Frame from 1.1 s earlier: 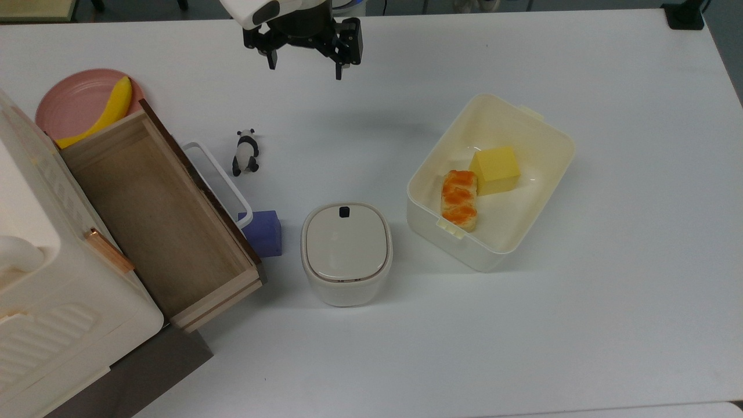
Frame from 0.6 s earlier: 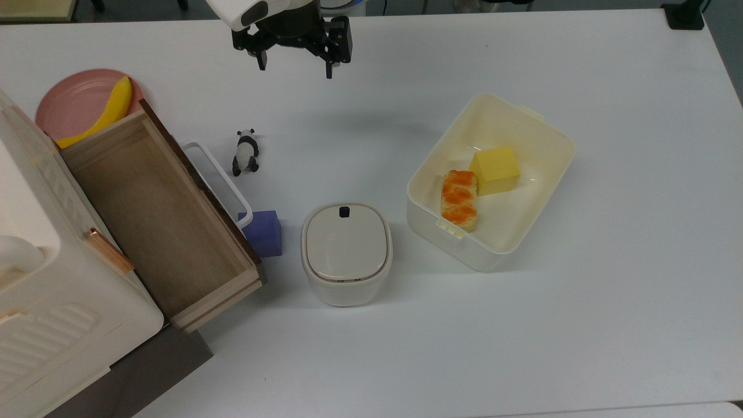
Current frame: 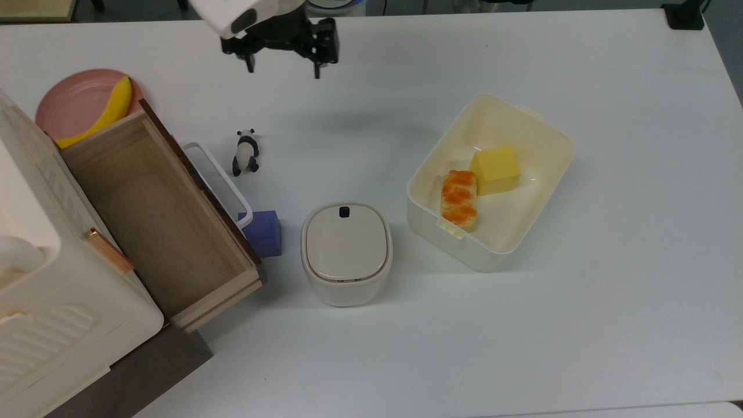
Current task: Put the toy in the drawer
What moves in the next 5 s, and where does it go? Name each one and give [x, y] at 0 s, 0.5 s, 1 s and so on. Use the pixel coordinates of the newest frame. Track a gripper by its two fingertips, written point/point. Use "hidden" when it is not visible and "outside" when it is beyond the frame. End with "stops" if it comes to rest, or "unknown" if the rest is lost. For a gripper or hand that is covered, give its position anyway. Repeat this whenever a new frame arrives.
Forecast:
black and white panda toy: [246, 152] [246, 152] [246, 152] [246, 152] [245, 153] [242, 154] [259, 139] [252, 126] [162, 162] [154, 185] [158, 192]
gripper: [256, 67]/[316, 72] [207, 77]/[263, 80] [208, 110]/[259, 114] [216, 130]/[265, 136] [224, 136]/[264, 140] [237, 145]/[256, 147] [251, 131]/[272, 133] [264, 104]/[288, 103] [159, 150]/[183, 155] [164, 177]/[186, 183] [125, 160]/[178, 179]

